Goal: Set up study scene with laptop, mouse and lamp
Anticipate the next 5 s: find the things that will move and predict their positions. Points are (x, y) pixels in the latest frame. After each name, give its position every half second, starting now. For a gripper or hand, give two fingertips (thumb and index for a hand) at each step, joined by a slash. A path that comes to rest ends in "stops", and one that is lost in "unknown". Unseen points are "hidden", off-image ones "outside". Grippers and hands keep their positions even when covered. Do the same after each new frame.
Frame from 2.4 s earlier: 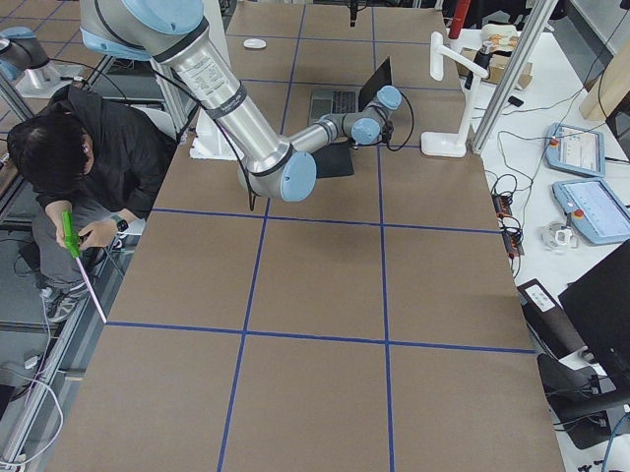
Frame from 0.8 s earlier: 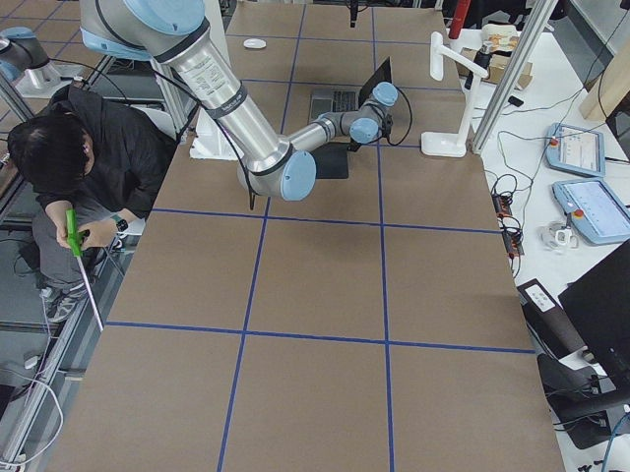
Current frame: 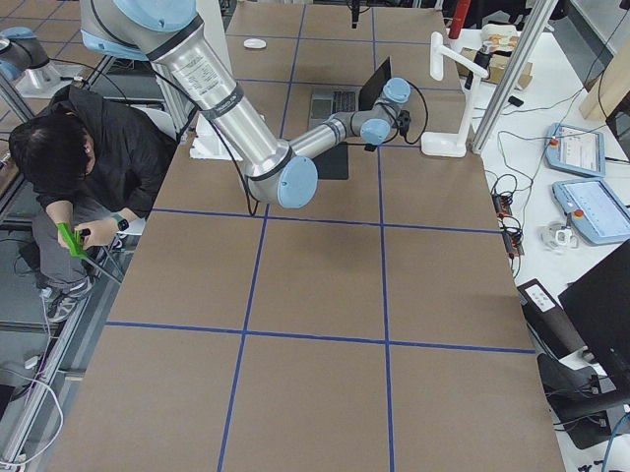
hand on the right: (76, 228)/(82, 248) (79, 233)/(82, 249) (81, 235)/(82, 249) (82, 236)/(83, 249) (83, 238)/(84, 250) (84, 242)/(86, 251) (84, 242)/(86, 251) (83, 240)/(85, 249) (82, 238)/(84, 248) (81, 235)/(83, 246) (80, 232)/(81, 246)
robot's left gripper: (354, 17)/(354, 27) (347, 15)/(347, 25) (329, 14)/(330, 23) (313, 25)/(315, 34) (299, 28)/(301, 36) (289, 24)/(291, 33) (278, 29)/(280, 37) (268, 34)/(269, 43) (262, 34)/(262, 44) stops
robot's right gripper: (370, 131)/(368, 152) (384, 143)/(379, 164) (391, 159)/(386, 181) (383, 186)/(380, 210) (372, 215)/(373, 238) (360, 225)/(362, 249) (355, 226)/(357, 250) stops

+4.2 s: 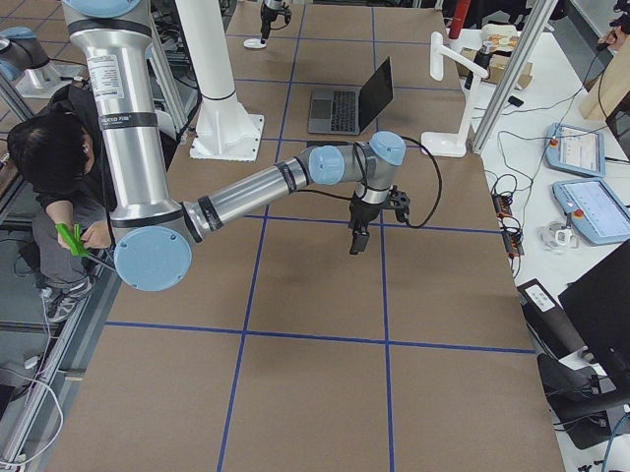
hand on the right: (82, 237)/(84, 247) (81, 234)/(82, 246) (80, 231)/(80, 245) (80, 232)/(80, 246) (80, 235)/(80, 247) (79, 235)/(81, 247) (79, 234)/(82, 248) (78, 232)/(81, 247) (78, 228)/(81, 247) stops
robot's left gripper: (262, 33)/(261, 43) (261, 31)/(259, 42) (260, 31)/(259, 42) (259, 33)/(257, 43) (258, 34)/(256, 45) (257, 37)/(254, 48) (257, 37)/(254, 48) (255, 38)/(252, 49) (254, 40)/(252, 48) (253, 42)/(251, 49) (250, 44)/(249, 50)

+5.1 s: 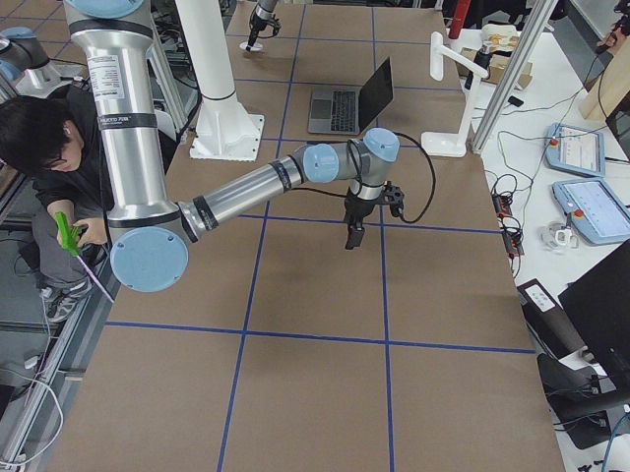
white computer mouse: (251, 46) (254, 44) (256, 41) (266, 52) (279, 68) (291, 83) (303, 100) (315, 121) (324, 138) (328, 146) (327, 151)
hand on the left: (69, 230)/(65, 246) (74, 240)/(69, 253) (79, 249)/(74, 260) (76, 244)/(71, 256) (70, 234)/(65, 249) (72, 244)/(67, 257) (74, 250)/(68, 262) (71, 241)/(65, 254) (70, 236)/(64, 249) (71, 237)/(65, 248) (69, 233)/(59, 249)
hand on the right: (75, 224)/(79, 245) (79, 235)/(83, 253) (83, 245)/(87, 261) (81, 243)/(85, 259) (78, 237)/(79, 253) (76, 241)/(79, 259) (75, 243)/(79, 263) (74, 235)/(78, 255) (74, 230)/(78, 252) (76, 232)/(78, 253) (79, 234)/(73, 252)
robot's left gripper: (249, 45)/(248, 51) (248, 39)/(247, 45) (252, 39)/(252, 44) (262, 53)/(262, 59) (276, 69)/(277, 76) (289, 81)/(291, 89) (302, 100)/(304, 109) (314, 122)/(315, 132) (320, 135)/(321, 146) (325, 142)/(325, 152) (324, 147)/(324, 158)
robot's right gripper: (347, 224)/(349, 248) (347, 224)/(349, 248) (347, 225)/(349, 249) (347, 225)/(349, 250) (350, 233)/(352, 258) stops

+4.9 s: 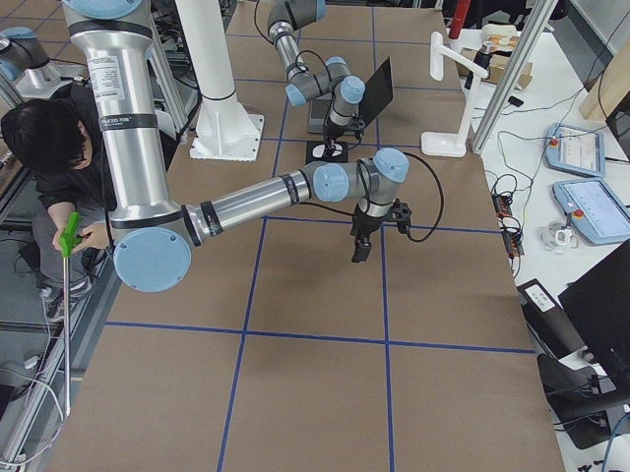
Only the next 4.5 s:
hand on the left: (69, 233)/(59, 249) (68, 234)/(60, 251) (67, 236)/(60, 252) (68, 240)/(62, 256) (73, 256)/(70, 268) outside outside outside outside outside
robot's left gripper: (324, 147)/(324, 158) (323, 145)/(323, 160) (326, 135)/(325, 151) (325, 99)/(324, 111) (331, 72)/(329, 83) (353, 28)/(350, 39) outside outside stops
robot's right gripper: (353, 236)/(355, 261) (354, 235)/(356, 260) (359, 237)/(361, 262) (365, 235)/(366, 261) (369, 241)/(368, 269) (359, 256)/(358, 286) (347, 274)/(345, 306) (336, 292)/(330, 327) (333, 300)/(325, 335) (331, 301)/(323, 337)

